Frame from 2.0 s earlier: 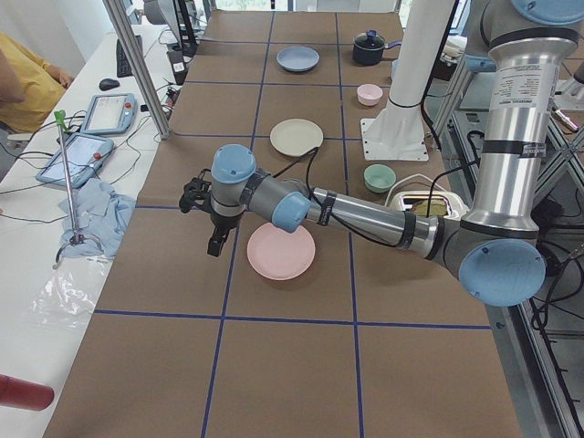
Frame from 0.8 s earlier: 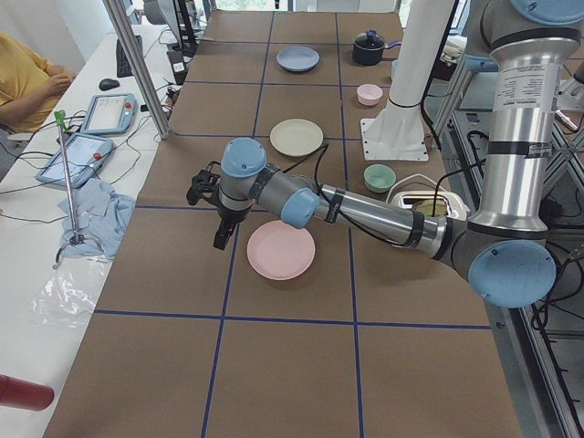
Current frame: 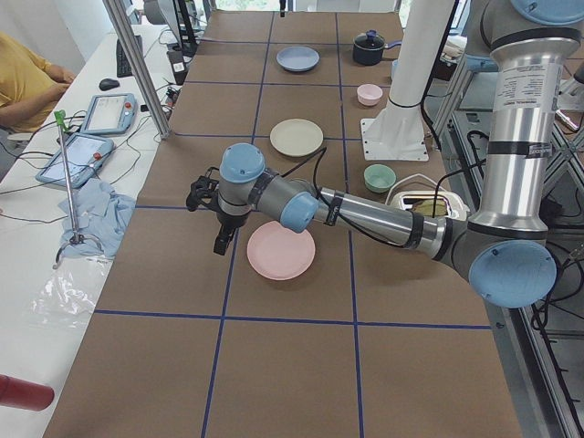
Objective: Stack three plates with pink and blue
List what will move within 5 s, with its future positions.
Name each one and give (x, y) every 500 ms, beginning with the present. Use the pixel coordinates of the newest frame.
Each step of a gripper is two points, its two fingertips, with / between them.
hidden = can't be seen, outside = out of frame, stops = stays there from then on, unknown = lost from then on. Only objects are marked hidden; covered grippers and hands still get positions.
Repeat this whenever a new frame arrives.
robot's left gripper: (222, 250)/(235, 223) (223, 252)/(236, 225) (224, 250)/(237, 223) (224, 249)/(237, 222) (224, 246)/(238, 219) (225, 242)/(238, 216) (228, 243)/(241, 217) (231, 243)/(244, 216) (233, 241)/(246, 215) (235, 248)/(248, 221) (247, 269)/(257, 242)
robot's right gripper: (282, 17)/(282, 11) (285, 24)/(284, 18) (286, 29)/(285, 23) (289, 35)/(287, 28) (291, 41)/(289, 34) (291, 47)/(289, 40) (293, 51)/(291, 45) (295, 52)/(294, 49) (297, 52)/(296, 51) (296, 51)/(296, 51) (293, 49)/(293, 49)

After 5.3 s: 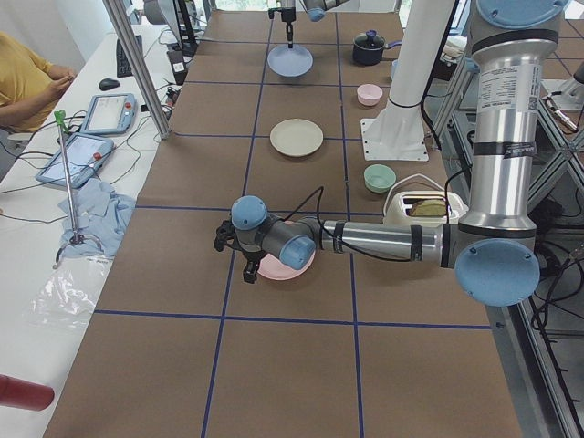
pink plate: (281, 250) (282, 247) (282, 244) (283, 233) (284, 194) (286, 154) (296, 131) (297, 123) (297, 128) (297, 133) (297, 136)
blue plate: (290, 60) (290, 59) (289, 58) (288, 57) (288, 57) (288, 57) (288, 57) (288, 57) (284, 64) (280, 72) (283, 91)
robot's left gripper: (254, 278)/(263, 252) (261, 291)/(270, 265) (270, 286)/(276, 269) (274, 277)/(275, 274) (270, 243)/(271, 242) (281, 182)/(281, 181) (301, 147)/(301, 146) (300, 145)/(300, 144) (300, 149)/(299, 140) (297, 147)/(296, 134) (280, 162)/(280, 148)
robot's right gripper: (291, 48)/(291, 48) (291, 47)/(291, 47) (291, 46)/(291, 46) (291, 45)/(291, 45) (291, 45)/(291, 45) (291, 45)/(291, 45) (291, 46)/(291, 45) (291, 46)/(291, 46) (291, 46)/(291, 45) (285, 52)/(286, 52) (289, 83)/(289, 83)

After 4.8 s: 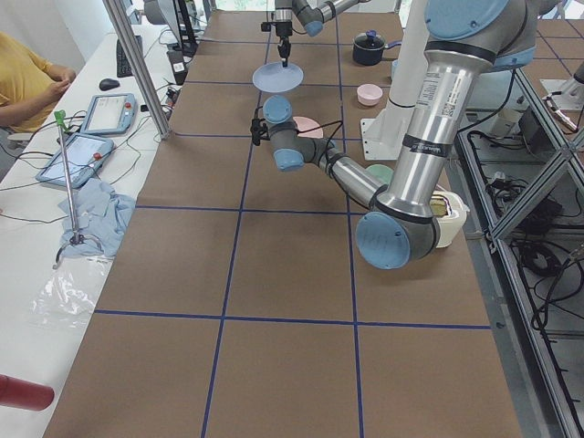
blue plate: (277, 77) (290, 110) (295, 121) (296, 126) (296, 130) stops
robot's left gripper: (287, 153)/(287, 140) (276, 169)/(276, 154) (274, 171)/(275, 156) (275, 171)/(275, 156) (271, 183)/(274, 167) (255, 231)/(264, 214) (236, 294)/(251, 275) (229, 317)/(247, 290) (227, 314)/(246, 287) stops
robot's right gripper: (285, 68)/(286, 67) (298, 100)/(298, 100) (304, 111)/(305, 111) (303, 113)/(306, 111) (287, 90)/(295, 88) (282, 54)/(286, 49) (286, 23)/(287, 17) (286, 14)/(287, 6) stops

